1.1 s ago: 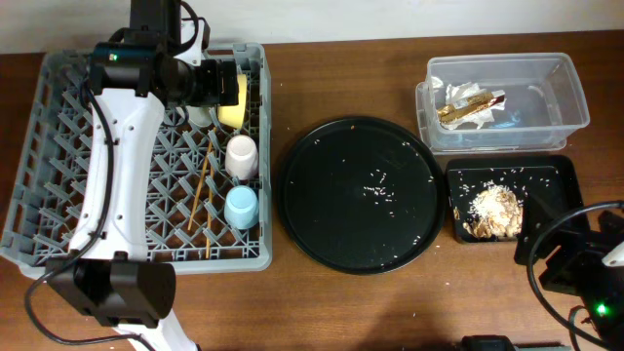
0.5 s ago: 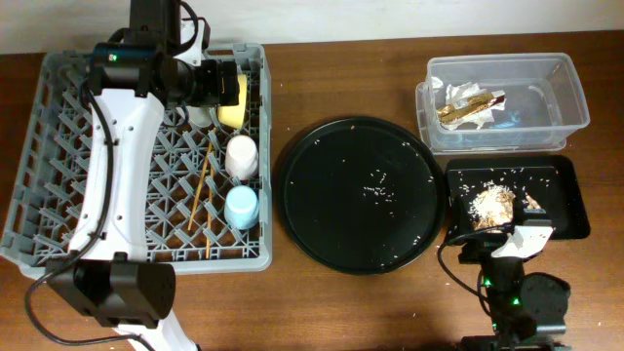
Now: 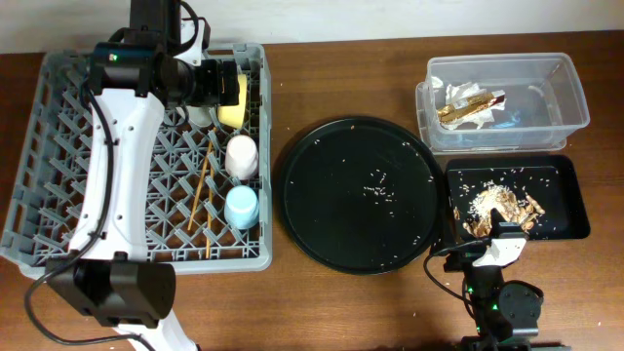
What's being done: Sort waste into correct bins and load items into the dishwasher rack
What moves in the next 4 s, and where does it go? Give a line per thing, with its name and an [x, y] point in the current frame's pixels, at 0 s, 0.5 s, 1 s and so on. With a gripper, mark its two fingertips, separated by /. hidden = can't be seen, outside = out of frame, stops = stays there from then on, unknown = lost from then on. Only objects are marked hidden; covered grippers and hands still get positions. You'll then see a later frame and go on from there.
robot's left gripper: [187, 92]/[238, 88] [187, 93]/[238, 89] [136, 138]/[194, 137] [146, 223]/[201, 221] stops

